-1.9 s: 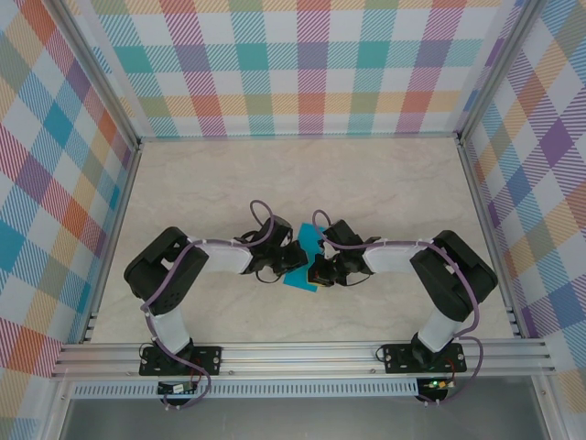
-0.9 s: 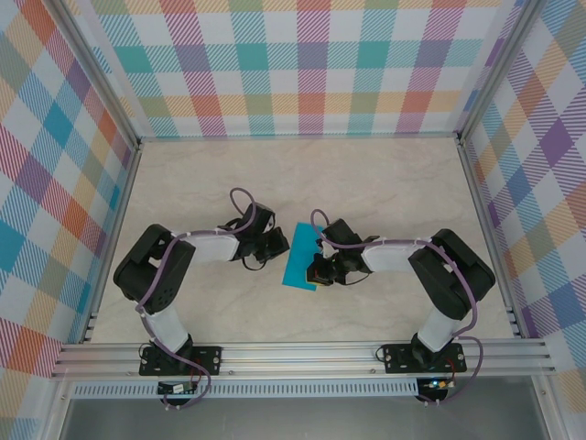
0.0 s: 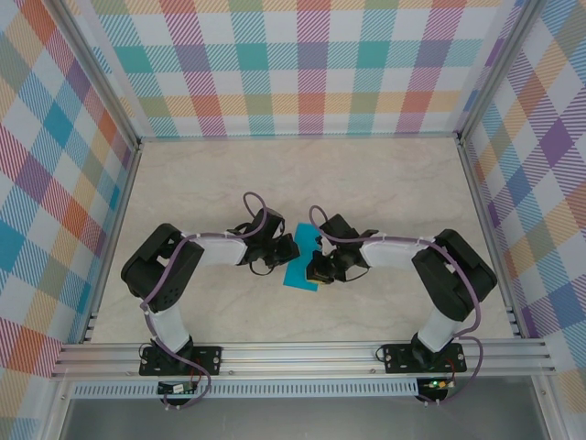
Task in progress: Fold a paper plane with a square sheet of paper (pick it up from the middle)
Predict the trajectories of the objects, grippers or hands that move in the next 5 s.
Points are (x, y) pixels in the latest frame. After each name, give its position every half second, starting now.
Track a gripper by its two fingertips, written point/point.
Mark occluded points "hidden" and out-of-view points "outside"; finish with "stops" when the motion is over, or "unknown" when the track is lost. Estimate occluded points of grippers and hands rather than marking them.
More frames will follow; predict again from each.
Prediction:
robot's right gripper: (307, 279)/(309, 280) (300, 276)/(302, 277) (307, 286)/(309, 286) (313, 293)/(316, 294) (316, 275)/(325, 279) (314, 271)/(321, 275) (313, 269)/(320, 274) (314, 261)/(321, 266) (311, 258)/(317, 263) (308, 259)/(314, 263) (306, 261)/(309, 263)

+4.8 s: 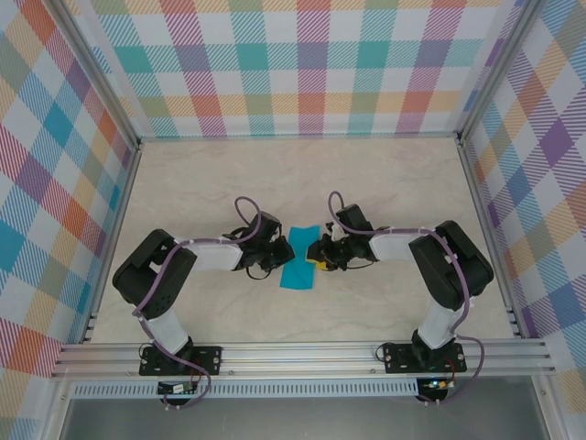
blue folded paper sheet: (300, 258) (302, 254) (323, 237) (325, 262) (303, 265) stops
robot's left gripper: (290, 257)/(292, 256) (272, 242)/(279, 238) (241, 255)/(253, 248) (215, 264)/(228, 255) (230, 269)/(244, 259) (269, 254)/(281, 248) (286, 246)/(294, 242) (287, 249)/(294, 246) stops
robot's right gripper: (306, 259)/(311, 263) (310, 258)/(311, 258) (340, 230)/(341, 230) (304, 262)/(310, 260) (305, 262)/(311, 263) (301, 283)/(305, 284) (299, 272)/(307, 275) (316, 279)/(326, 283) (316, 283)/(327, 288) (312, 281)/(321, 285) (313, 268)/(324, 271)

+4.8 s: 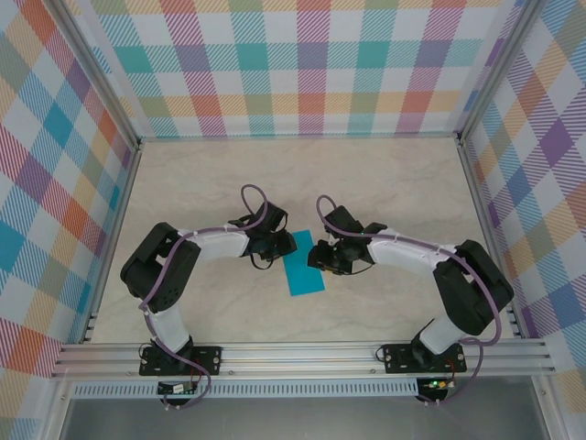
robot's right gripper: (311, 265)/(322, 268) (308, 270)/(316, 273) (312, 262)/(323, 264) (312, 264)/(320, 267) (305, 264)/(314, 266) (310, 262)/(320, 264) (312, 263)/(319, 265) (305, 265)/(313, 266) (299, 260)/(309, 264) (299, 258)/(309, 263) (308, 266)/(310, 267)

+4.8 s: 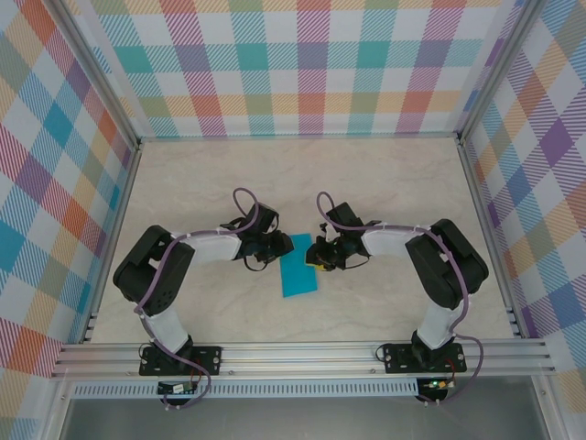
robot's left gripper: (283, 252)/(290, 248) (281, 251)/(292, 247) (287, 281)/(302, 286) (299, 280)/(312, 292) (287, 278)/(302, 293) (297, 284)/(308, 300) (302, 282)/(310, 293) (306, 285)/(307, 286) (306, 279)/(306, 279) (305, 279)/(305, 279) (303, 275)/(303, 275)
robot's right gripper: (306, 263)/(310, 265) (308, 266)/(310, 267) (306, 264)/(308, 265) (307, 265)/(309, 266) (307, 266)/(309, 267) (306, 265)/(309, 266) (307, 265)/(309, 266) (307, 265)/(309, 266) (310, 259)/(320, 264) (323, 260)/(334, 265) (325, 266)/(330, 269)

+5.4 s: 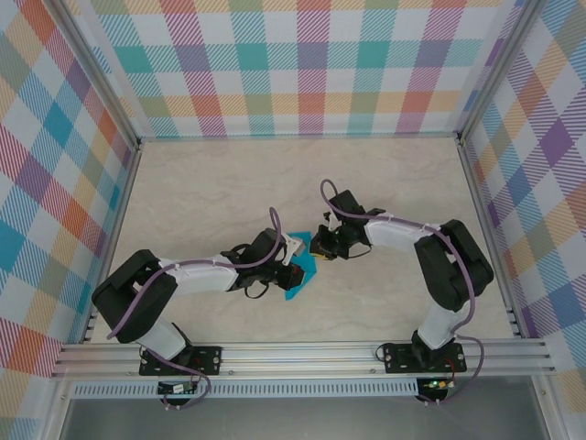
robot's left gripper: (302, 276)/(302, 276) (300, 275)/(300, 275) (293, 270)/(293, 270) (289, 270)/(289, 270) stops
robot's right gripper: (310, 253)/(313, 254) (305, 256)/(307, 257) (305, 256)/(307, 257) (305, 256)/(308, 257) (305, 256)/(308, 257) (305, 256)/(308, 257) (305, 256)/(307, 257) (305, 256)/(308, 257) (312, 242)/(315, 243) (302, 286)/(302, 286) (286, 292)/(286, 292)

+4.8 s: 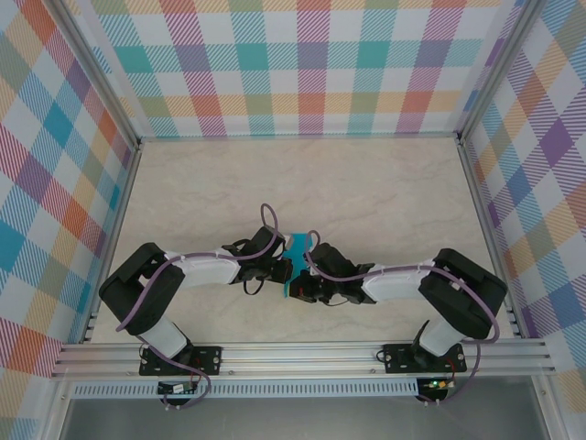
robot's right gripper: (289, 292)/(289, 292) (285, 292)/(285, 292) (286, 293)/(286, 293) (287, 295)/(287, 295) (290, 282)/(290, 282) (293, 286)/(293, 286) (297, 273)/(297, 273) (300, 276)/(300, 276) (301, 277)/(301, 277) (305, 265)/(305, 265) (309, 263)/(309, 263)

